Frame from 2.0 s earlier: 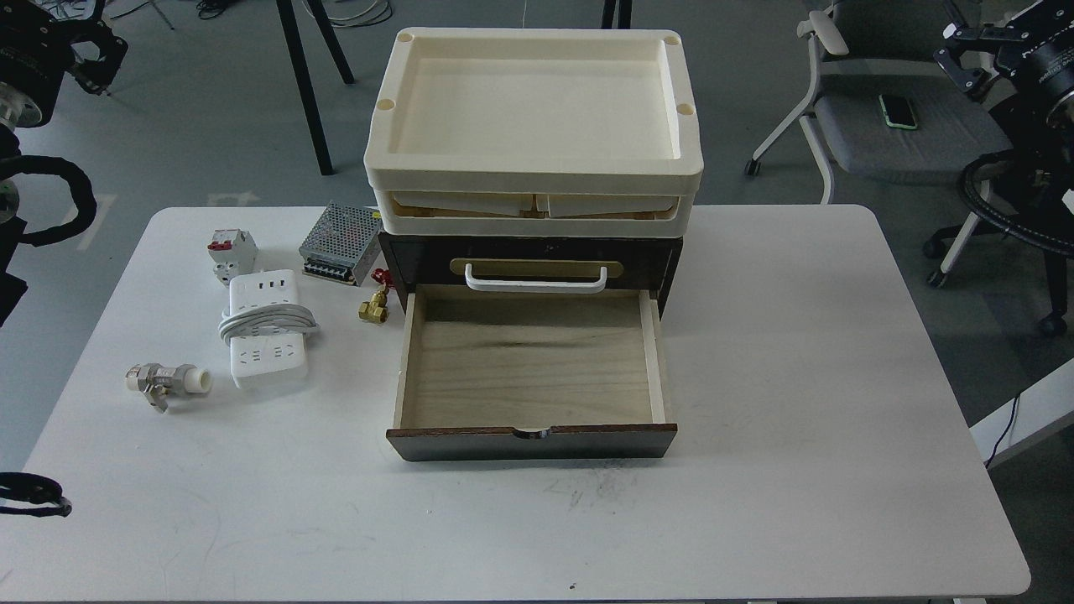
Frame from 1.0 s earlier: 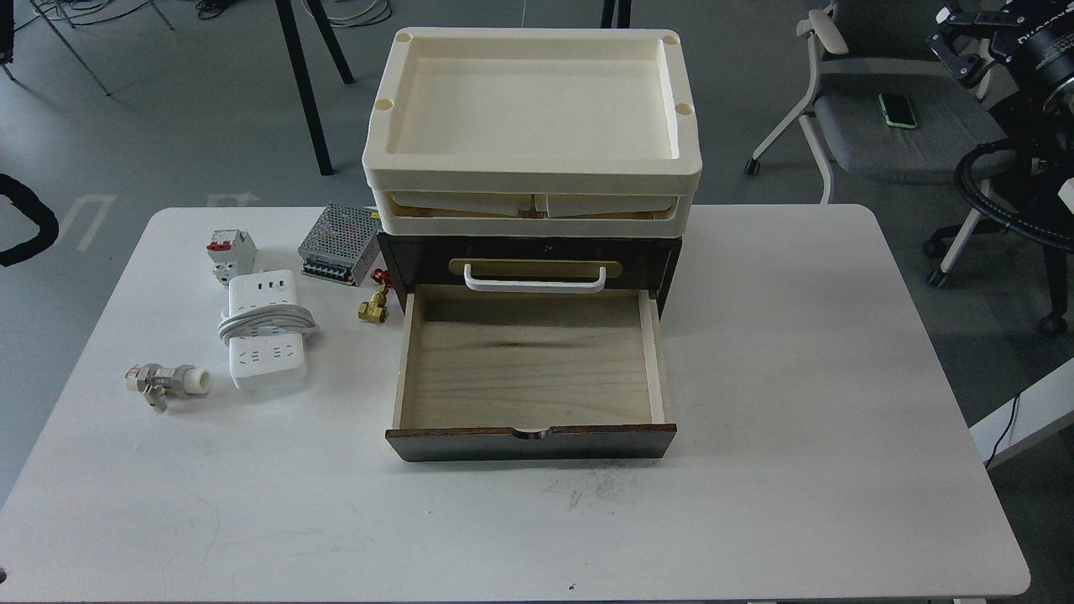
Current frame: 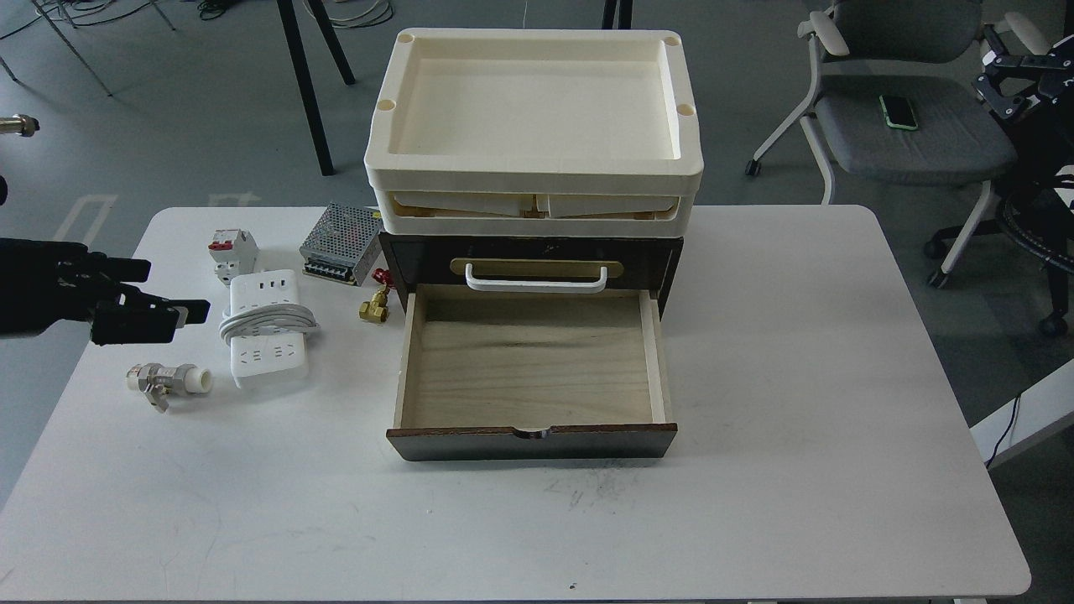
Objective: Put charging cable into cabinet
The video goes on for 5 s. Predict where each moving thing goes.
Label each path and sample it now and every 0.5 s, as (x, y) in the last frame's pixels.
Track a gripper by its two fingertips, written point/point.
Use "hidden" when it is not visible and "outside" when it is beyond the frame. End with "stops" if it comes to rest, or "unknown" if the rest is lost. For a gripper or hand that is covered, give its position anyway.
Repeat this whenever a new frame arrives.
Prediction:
white power strip with coiled cable: (267, 331) (267, 331) (267, 331) (267, 331) (267, 331) (267, 331) (271, 327) (241, 313) (182, 291) (122, 269) (341, 282)
robot's left gripper: (200, 295)/(142, 265) (259, 317)/(207, 279) (261, 322)/(210, 286) (271, 326)/(227, 293) (270, 327)/(237, 301) (267, 321)/(241, 300) (261, 319)/(259, 317) (253, 301)/(253, 301) (117, 251)/(117, 251) (85, 256)/(85, 256) (320, 277)/(320, 277)
robot's right gripper: outside/(995, 25) outside/(1001, 46) outside/(1001, 53) outside/(1000, 60) outside/(1000, 61) outside/(999, 65) outside/(999, 70) outside/(997, 78) outside/(999, 76) outside/(995, 79) outside/(979, 86)

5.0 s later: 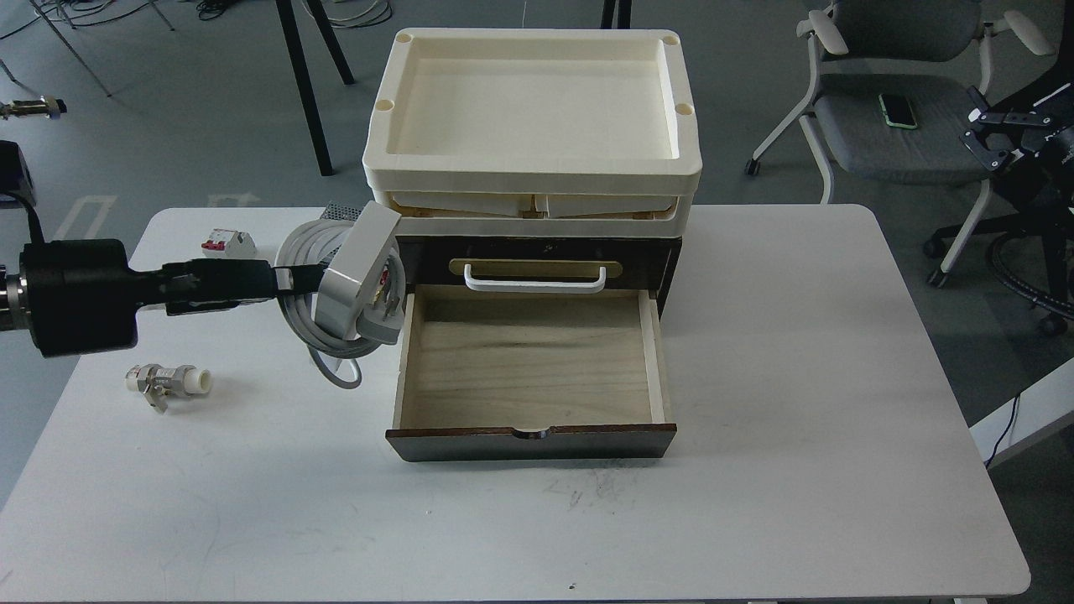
white power strip with coiled cable: (347, 282) (471, 272) (460, 299) (505, 324) (522, 335) (509, 335) (496, 340) (495, 346) (526, 347) (522, 337) (510, 352)
robot's left gripper: (326, 278)/(326, 278) (440, 269)/(440, 269) (427, 290)/(427, 290) (475, 318)/(475, 318) (493, 330)/(493, 330) (484, 325)/(484, 325) (467, 326)/(467, 326) (453, 334)/(453, 334) (491, 347)/(491, 347) (487, 327)/(487, 327) (471, 341)/(469, 340)
robot's right gripper: outside/(979, 86) outside/(979, 84) (1062, 27)/(967, 91) (1059, 34)/(965, 96) (1058, 36)/(964, 98) (1056, 41)/(963, 103) (1058, 45)/(964, 106) (1058, 45)/(964, 106) (1060, 45)/(966, 106) (1062, 54)/(969, 114) (1057, 55)/(965, 115)

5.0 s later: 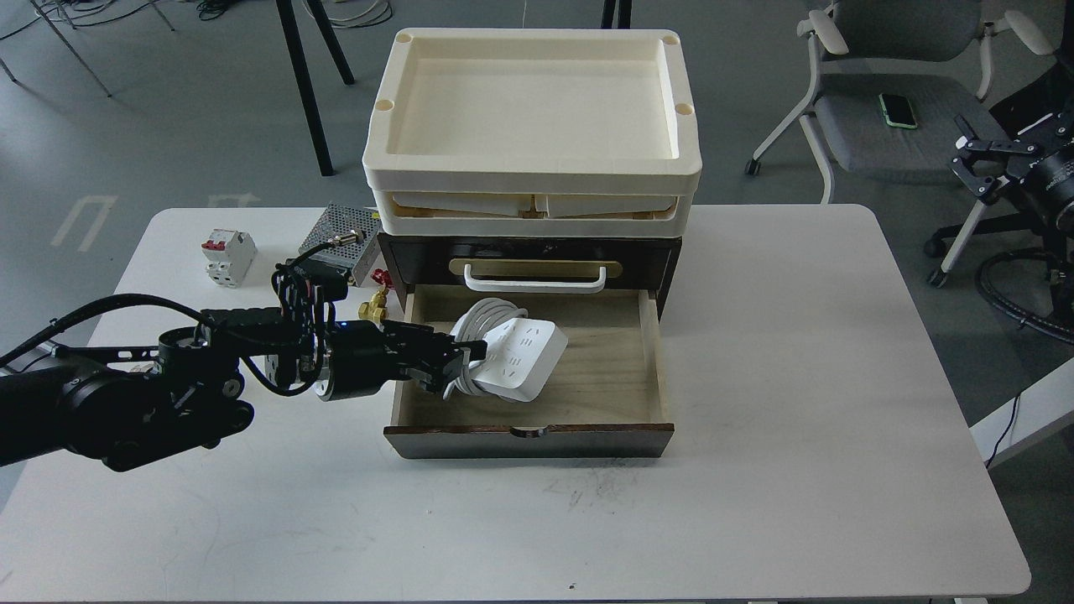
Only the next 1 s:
white power strip with coiled cable: (508, 354) (527, 364) (531, 376)
robot's left gripper: (475, 342)/(472, 341) (508, 355)/(499, 350) (521, 357)/(489, 342)

